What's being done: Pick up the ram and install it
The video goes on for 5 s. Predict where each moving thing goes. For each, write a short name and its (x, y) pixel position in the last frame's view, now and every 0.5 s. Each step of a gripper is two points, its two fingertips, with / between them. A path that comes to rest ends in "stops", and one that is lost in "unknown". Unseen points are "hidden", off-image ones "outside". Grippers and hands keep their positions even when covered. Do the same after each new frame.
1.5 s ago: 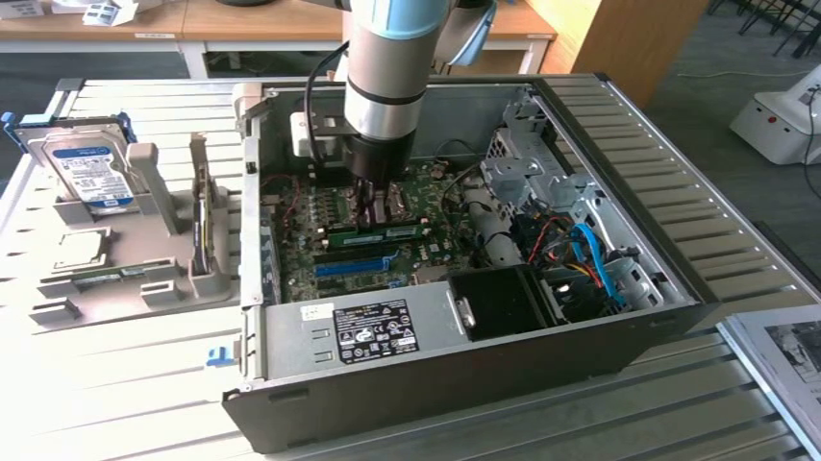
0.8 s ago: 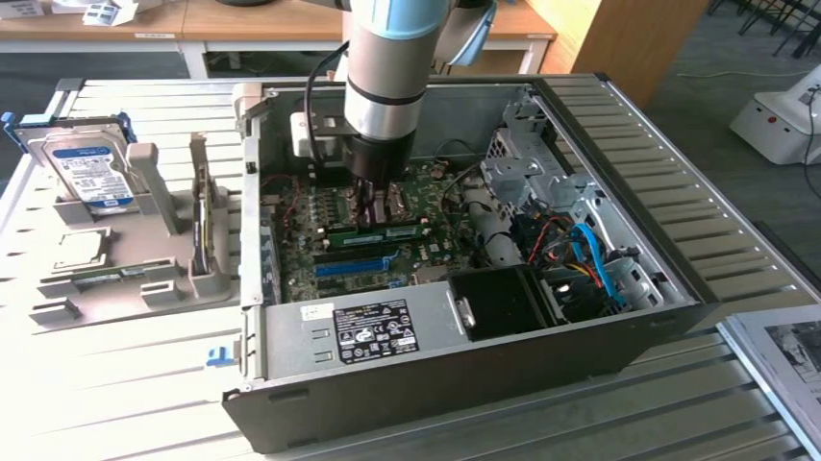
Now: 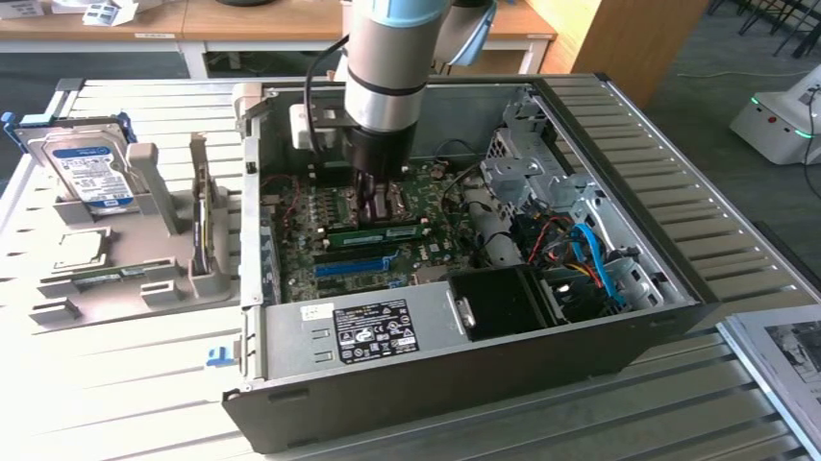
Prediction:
robot gripper: (367, 225)/(367, 220) (367, 222)/(367, 217) (367, 219)/(367, 214) (367, 216)/(367, 211) (367, 213)/(367, 208) (367, 210)/(367, 205) (367, 207)/(367, 202) stops

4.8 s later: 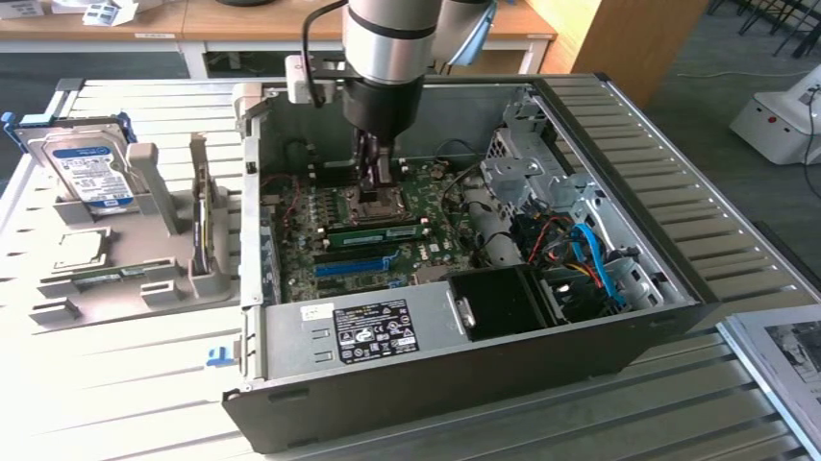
robot gripper: (368, 201)/(368, 196) (371, 201)/(371, 195) (373, 200)/(373, 195) (375, 200)/(375, 195) (375, 199)/(375, 194) (375, 196)/(375, 191) (375, 193)/(375, 188) (375, 190)/(375, 185) (375, 187)/(375, 182) stops

